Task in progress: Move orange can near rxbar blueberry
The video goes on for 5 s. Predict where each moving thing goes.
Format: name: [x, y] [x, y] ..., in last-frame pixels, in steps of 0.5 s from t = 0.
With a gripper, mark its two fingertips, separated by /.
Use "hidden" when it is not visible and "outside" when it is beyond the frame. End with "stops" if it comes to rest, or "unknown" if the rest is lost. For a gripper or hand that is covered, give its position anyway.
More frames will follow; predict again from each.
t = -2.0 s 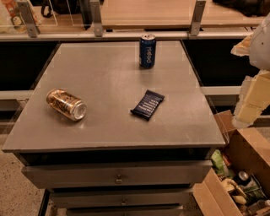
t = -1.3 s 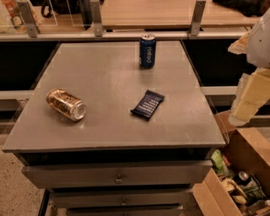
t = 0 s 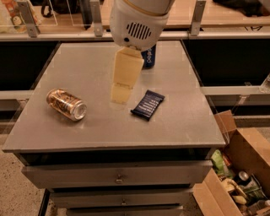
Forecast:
white gripper with yellow fingers: [117, 107]/[127, 46] [114, 108]/[124, 47] [91, 112]/[105, 53] [59, 118]/[77, 61] [40, 127]/[59, 70] [34, 133]/[53, 78] [43, 131]/[59, 78] [48, 128]/[65, 77] [52, 127]/[70, 78] [55, 130]/[73, 83] [58, 134]/[75, 87]

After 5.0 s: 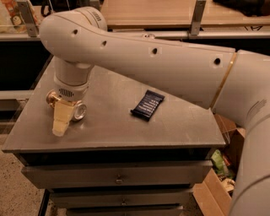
orange can: [67, 105] [66, 105] [62, 108] [64, 102] [68, 90] [76, 78] [76, 78] [96, 77] [118, 77] [132, 74] [142, 72]
white gripper with yellow fingers: [58, 134]/[75, 87] [62, 133]/[75, 92] [63, 129]/[73, 99] [68, 118]/[74, 99] [73, 108]/[79, 88] [80, 98]/[86, 77] [80, 97]/[86, 77] [100, 96]/[105, 76] [121, 95]/[126, 75] [137, 91]/[142, 72] [150, 89]/[154, 70]

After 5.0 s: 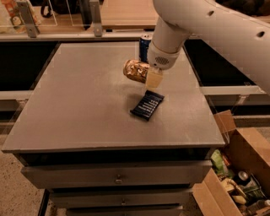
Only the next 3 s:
orange can: [142, 72] [142, 73] [144, 75] [146, 76] [150, 77] [154, 77] [158, 78]
white gripper with yellow fingers: [150, 89]/[154, 70] [150, 91]/[153, 71] [152, 91]/[155, 71] [156, 91]/[157, 71] [161, 94]/[155, 67] [166, 98]/[152, 62] [172, 101]/[148, 56]

